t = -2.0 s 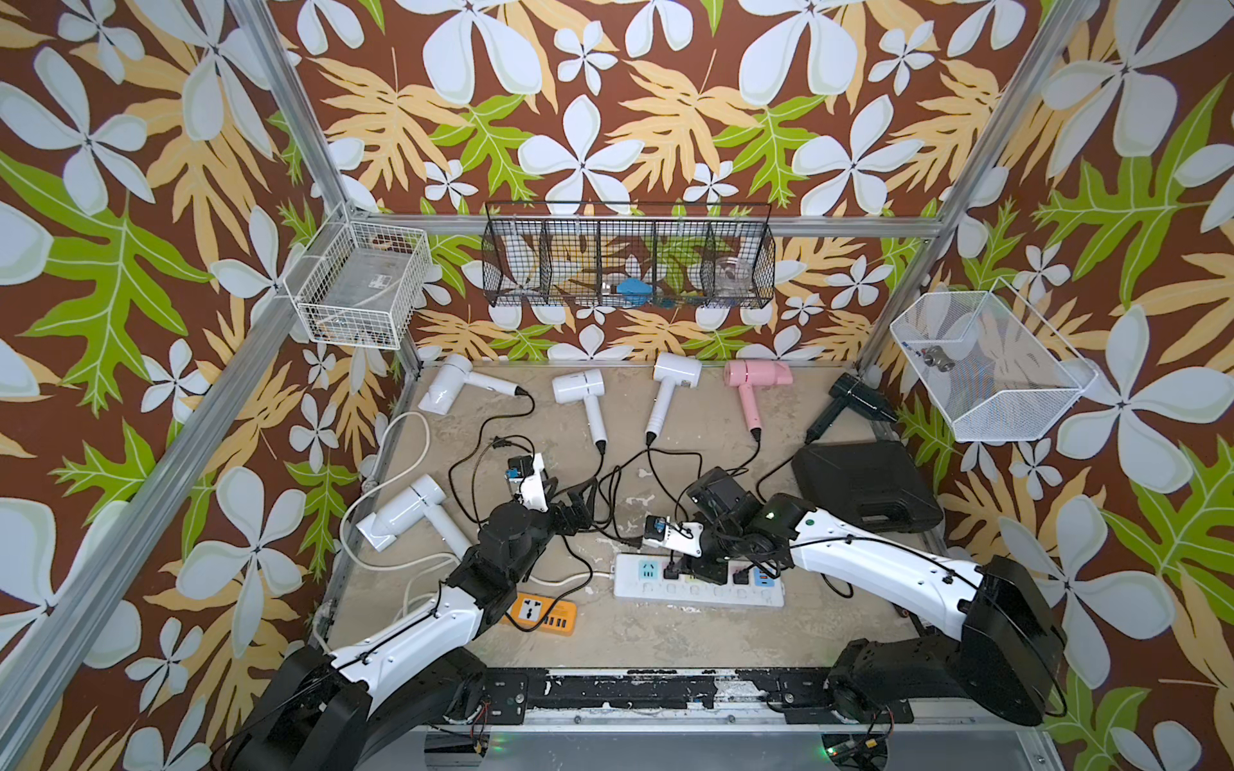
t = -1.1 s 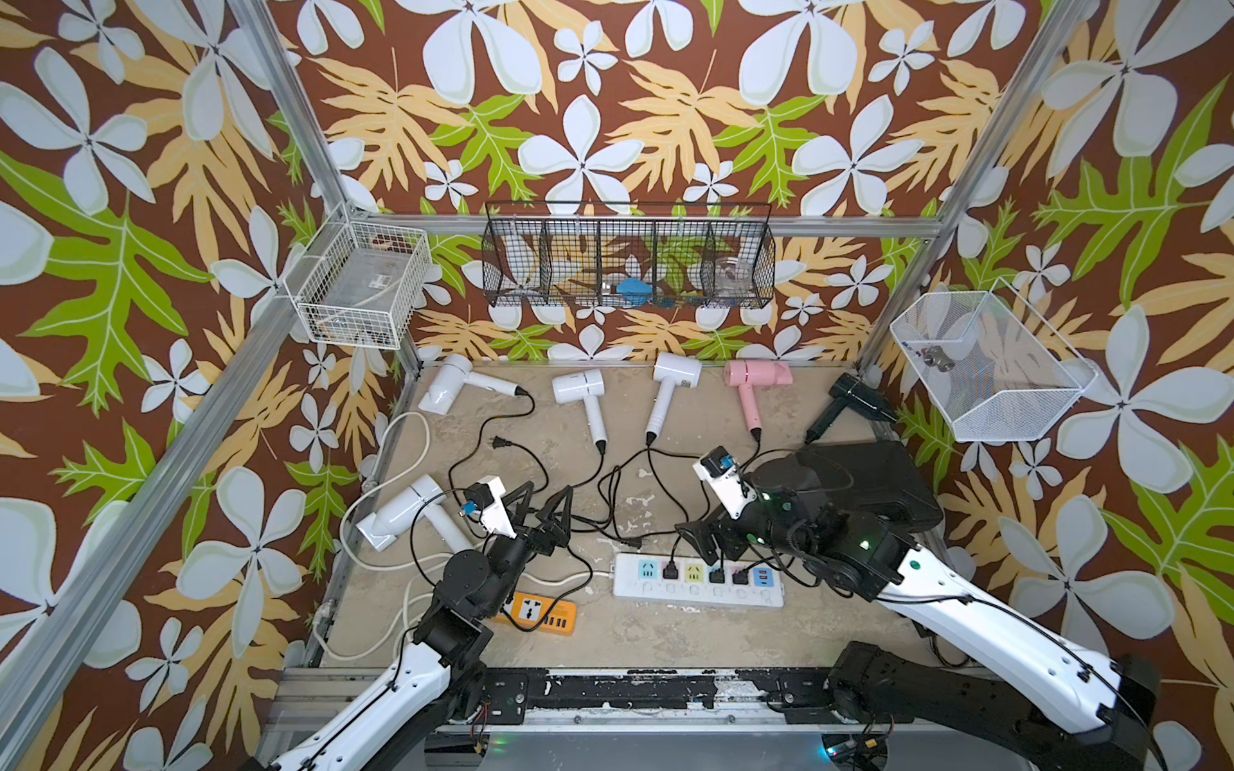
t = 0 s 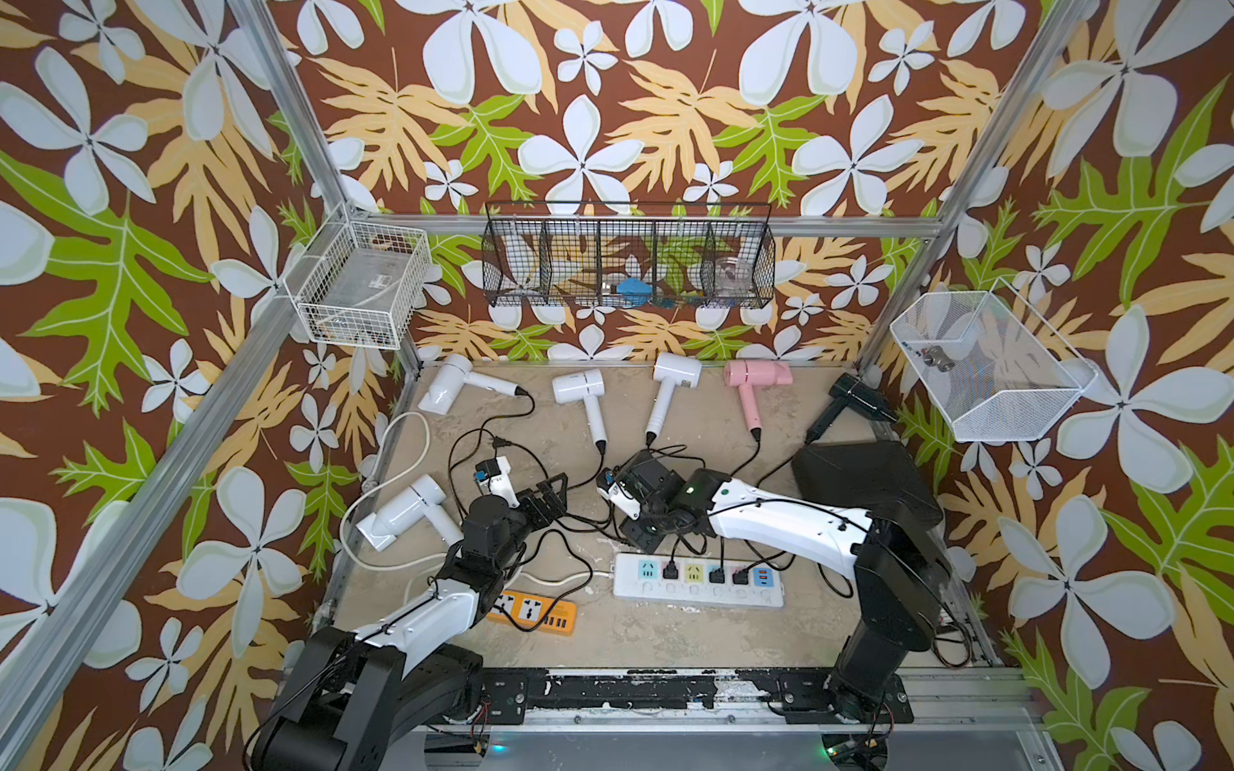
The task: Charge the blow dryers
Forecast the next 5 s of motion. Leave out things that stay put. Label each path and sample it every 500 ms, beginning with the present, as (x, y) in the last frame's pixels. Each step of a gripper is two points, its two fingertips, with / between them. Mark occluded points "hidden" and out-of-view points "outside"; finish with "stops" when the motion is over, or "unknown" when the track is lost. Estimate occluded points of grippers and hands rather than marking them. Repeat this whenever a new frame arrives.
black dryer plug: (632, 542) (632, 542) (632, 542) (631, 542) (630, 537) (629, 526) (650, 501) (688, 439) (692, 355) (694, 403) (673, 438)
robot's left gripper: (533, 491)/(565, 477) (534, 489)/(566, 475) (533, 488)/(565, 475) (531, 488)/(563, 475) (531, 487)/(563, 474) (527, 488)/(559, 474) (520, 486)/(553, 474) (518, 486)/(550, 473) (518, 486)/(550, 473) (530, 481)/(562, 477) (564, 478)/(593, 487)
robot's right gripper: (628, 534)/(640, 519) (617, 536)/(625, 524) (614, 540)/(623, 527) (609, 542)/(618, 528) (609, 545)/(614, 539) (613, 509)/(613, 508) (631, 476)/(632, 475) (676, 423)/(677, 422) (683, 345)/(684, 345) (686, 397)/(687, 397) (665, 426)/(665, 426)

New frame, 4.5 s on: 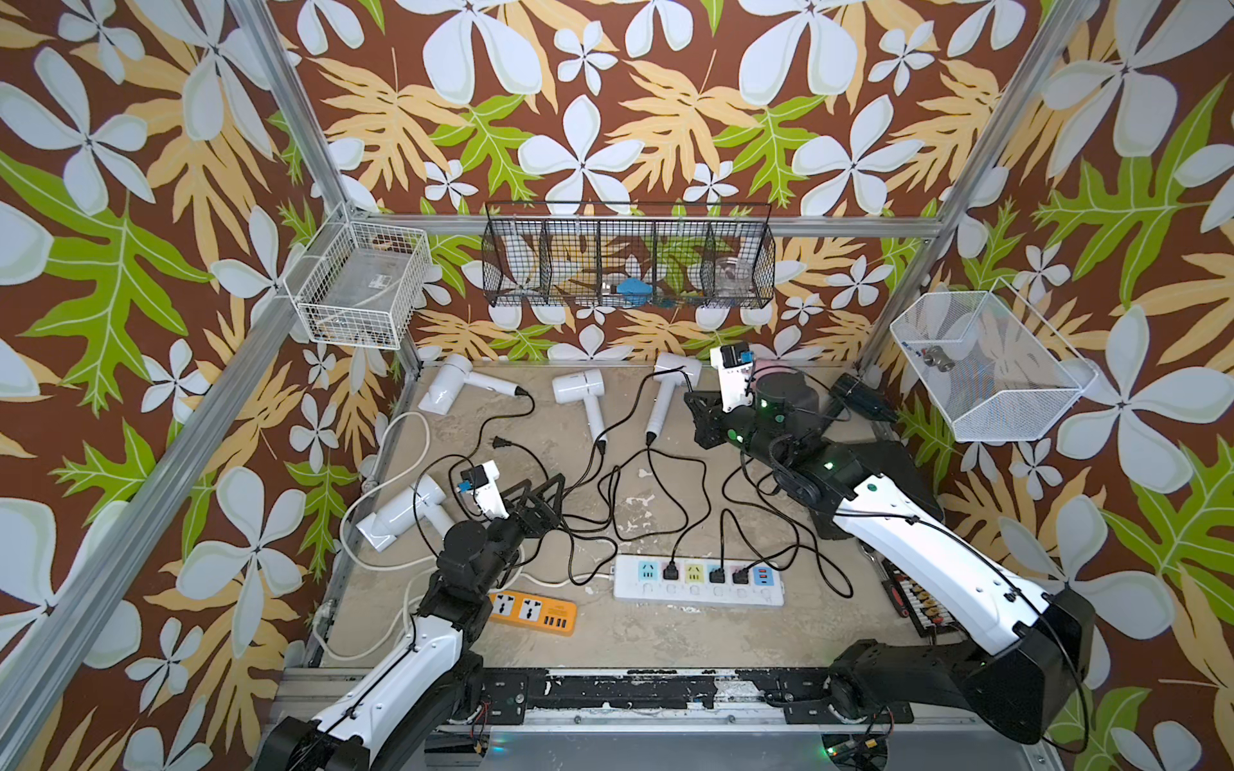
black dryer plug: (694, 403) (673, 438) (653, 469) (639, 481) (642, 478) (634, 490) stops
robot's left gripper: (530, 481)/(562, 477) (564, 478)/(593, 487) (606, 485)/(634, 502) (611, 487)/(635, 499) (613, 487)/(643, 503) (614, 491)/(635, 501) (627, 500)/(628, 501) stops
robot's right gripper: (686, 397)/(687, 397) (665, 426)/(665, 426) (643, 439)/(644, 439) (629, 453)/(629, 453) (633, 449)/(634, 449) (630, 463)/(630, 463) (629, 465)/(630, 465) (617, 473)/(627, 473) (618, 495)/(628, 490) stops

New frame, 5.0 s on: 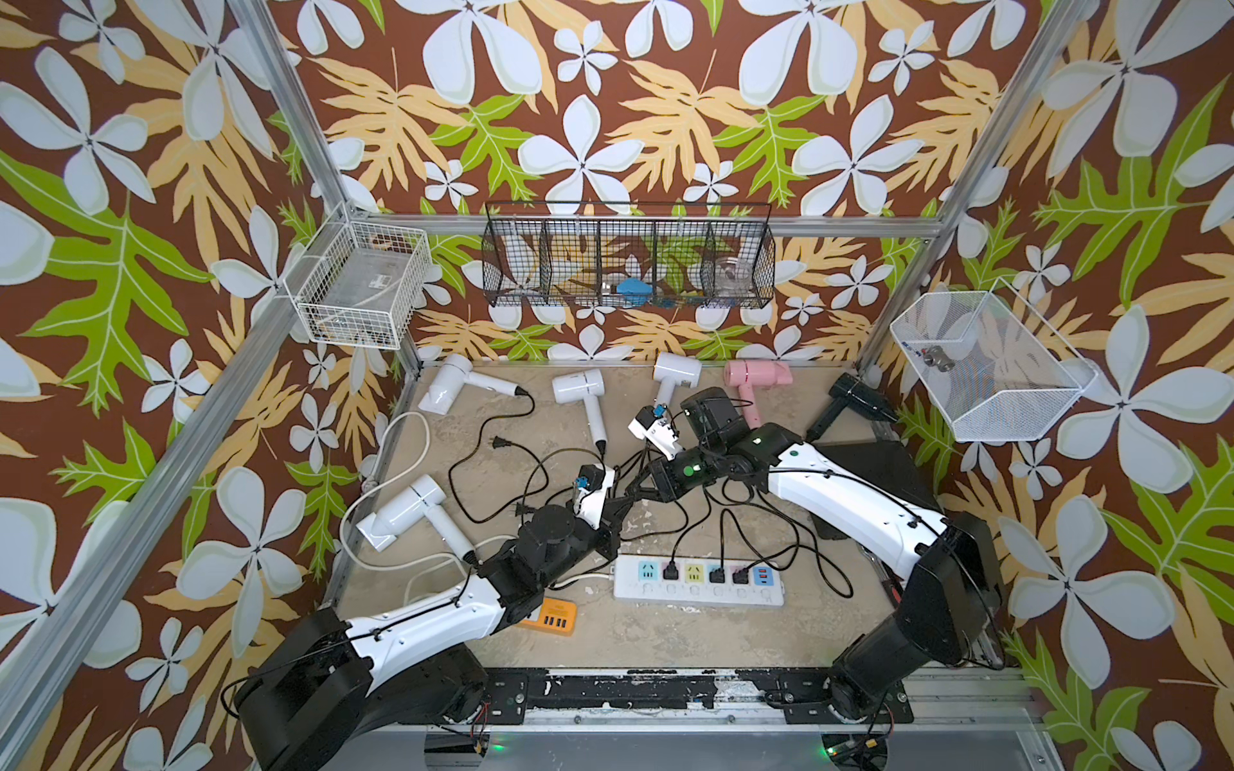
black dryer plug: (632, 493) (624, 507) (574, 534) (541, 546) (529, 558) (513, 583) (502, 585) (503, 582) (505, 580) stops
robot's left gripper: (631, 500)/(633, 501) (610, 491)/(636, 506) (555, 482)/(593, 493) (535, 483)/(572, 491) (531, 467)/(571, 473) (509, 435)/(564, 440) (473, 475)/(533, 475) stops
robot's right gripper: (627, 493)/(631, 490) (634, 500)/(636, 498) (586, 525)/(587, 524) (532, 563)/(534, 561) (534, 575)/(535, 573) (501, 594)/(502, 590) (494, 592)/(495, 588) (496, 586)/(498, 583) (495, 583)/(497, 579) (506, 582)/(507, 579) (510, 582)/(511, 578)

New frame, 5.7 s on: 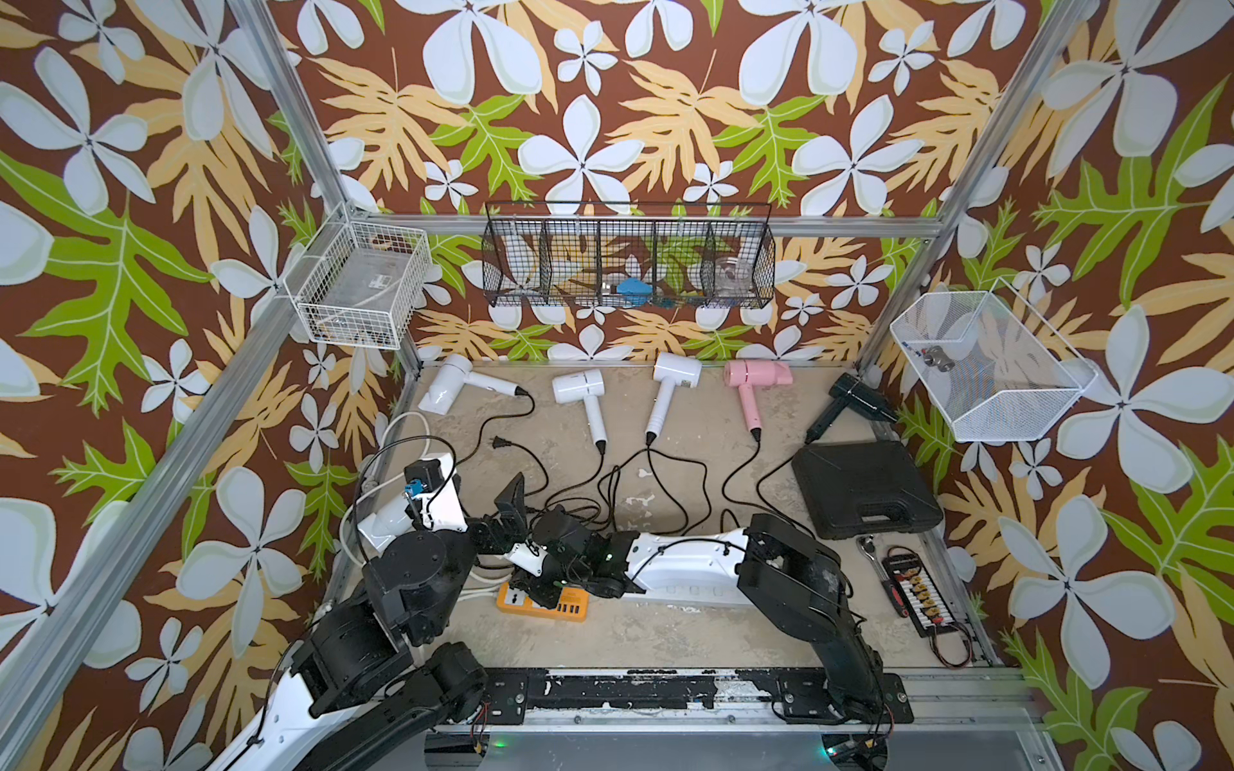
black dryer plug: (515, 578) (515, 578) (515, 579) (518, 586) (516, 589) (517, 590) (521, 591) (526, 592) (539, 590) stops
orange power strip: (544, 599) (544, 599) (543, 600) (545, 606) (542, 608) (542, 609) (546, 609) (551, 610) (563, 611) stops
robot's right gripper: (513, 582)/(514, 579) (514, 584)/(516, 581) (510, 587)/(511, 583) (514, 591)/(515, 587) (514, 601)/(516, 597) (519, 602)/(521, 598) (521, 601)/(522, 597) (524, 601)/(525, 597) (543, 593)/(546, 586) (559, 606)/(572, 574) (622, 605)/(648, 555)

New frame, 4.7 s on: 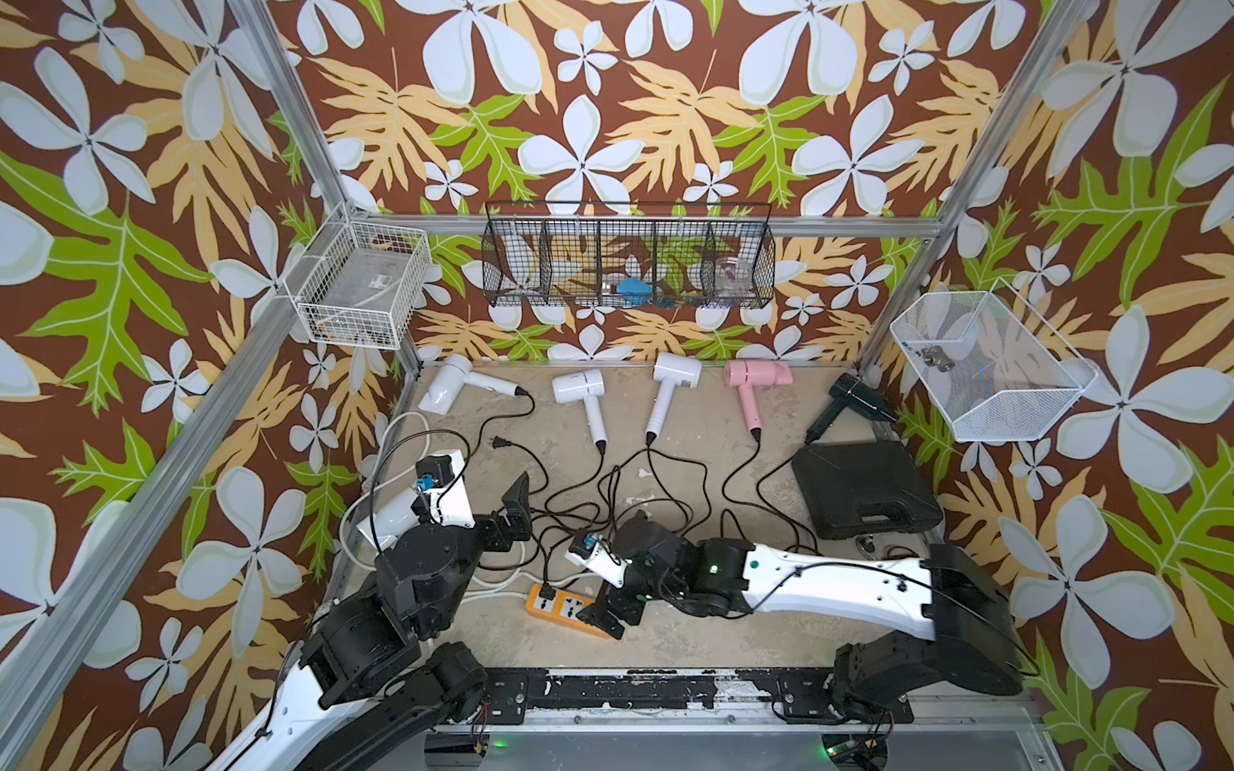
robot's left gripper: (467, 477)/(528, 477) (494, 498)/(548, 490) (523, 506)/(574, 496) (517, 482)/(566, 464) (503, 460)/(538, 437) (504, 442)/(527, 423) (503, 446)/(523, 429) (502, 449)/(516, 437) (514, 448)/(516, 446) (515, 410)/(518, 405) (513, 416)/(516, 410)
robot's right gripper: (581, 615)/(601, 564) (659, 577)/(691, 538) (675, 554)/(712, 532) (670, 548)/(709, 530) (676, 549)/(715, 531) (677, 546)/(717, 528) (674, 547)/(713, 529) (673, 548)/(713, 530) (674, 548)/(713, 530) (668, 550)/(701, 526) (614, 510)/(638, 486)

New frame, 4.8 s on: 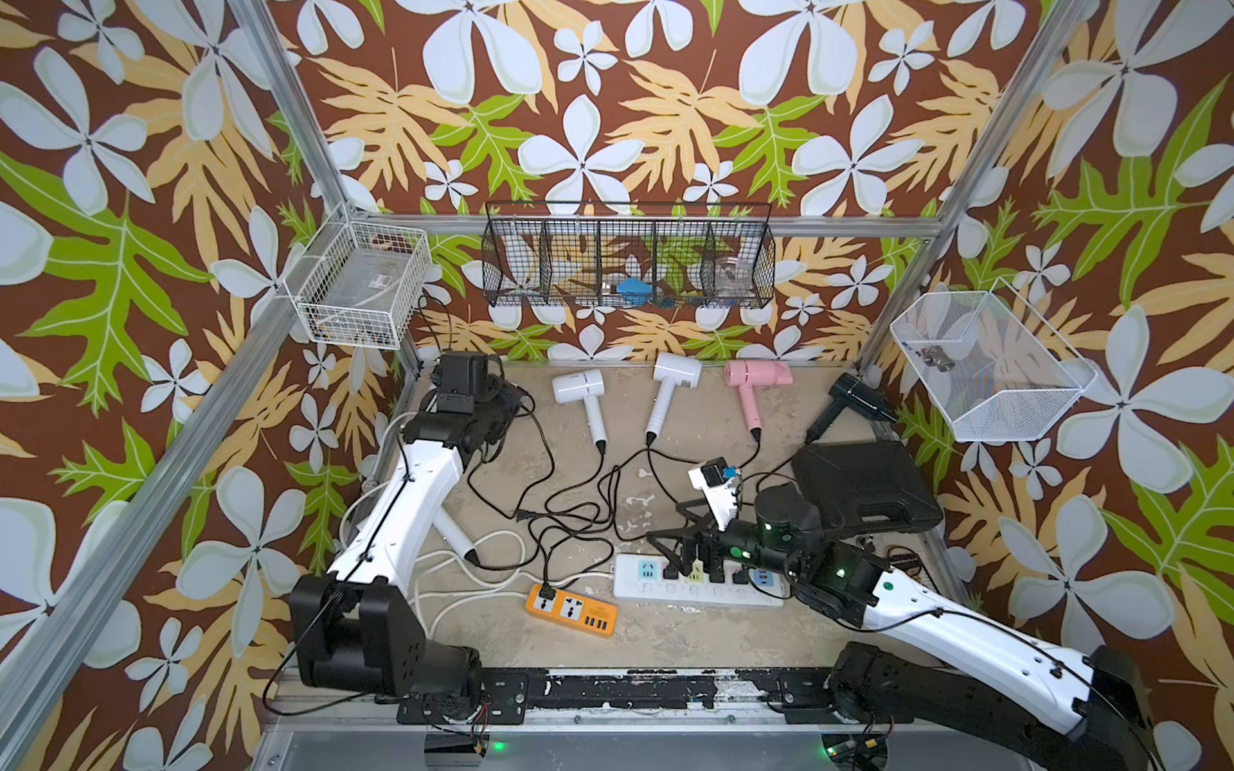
black dryer plug: hidden hidden (512, 454) (517, 461) (520, 470) (532, 468) (544, 467) (548, 472) (548, 475) (554, 478) (560, 481)
robot's left gripper: (513, 403)/(517, 397) (515, 437)/(518, 430) (521, 460)/(523, 454) (523, 464)/(526, 459) (524, 477)/(527, 471) (525, 486)/(533, 470) (502, 496)/(529, 461) (486, 504)/(520, 472) (502, 503)/(533, 476) (520, 484)/(541, 462) (532, 490)/(537, 477)
robot's right gripper: (647, 534)/(674, 509) (566, 489)/(589, 467) (534, 510)/(553, 487) (526, 485)/(539, 474) (528, 488)/(529, 487) (536, 487)/(536, 486) (566, 484)/(566, 484) (564, 491)/(564, 490) (567, 496)/(567, 496) (582, 497)/(583, 496) (581, 499)/(581, 499)

